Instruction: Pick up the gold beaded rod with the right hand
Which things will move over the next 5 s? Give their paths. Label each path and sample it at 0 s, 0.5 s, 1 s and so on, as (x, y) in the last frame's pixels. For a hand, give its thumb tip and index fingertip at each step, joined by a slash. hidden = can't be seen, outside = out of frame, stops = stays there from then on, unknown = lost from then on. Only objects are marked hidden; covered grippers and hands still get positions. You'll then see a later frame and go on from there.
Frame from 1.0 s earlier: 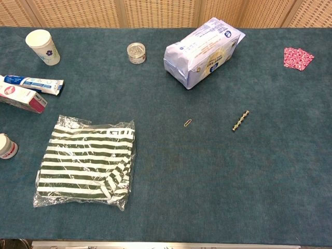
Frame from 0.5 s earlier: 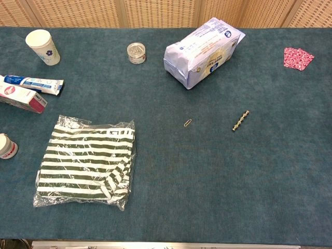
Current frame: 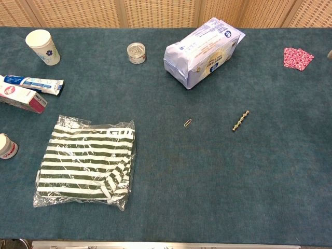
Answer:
gold beaded rod: (241, 121) (241, 121) (241, 121) (241, 121) (241, 121) (241, 121) (240, 120) (239, 121) (238, 121) (237, 120) (228, 117)
right robot hand: (331, 78)/(328, 57) (305, 97)/(290, 83) (278, 109)/(269, 100) (258, 116)/(251, 107) (253, 116)/(247, 109) (249, 118)/(243, 111) (240, 125)/(233, 118) (236, 129)/(230, 122) (234, 128)/(230, 124) (232, 127)/(229, 123) (224, 122)/(222, 117)

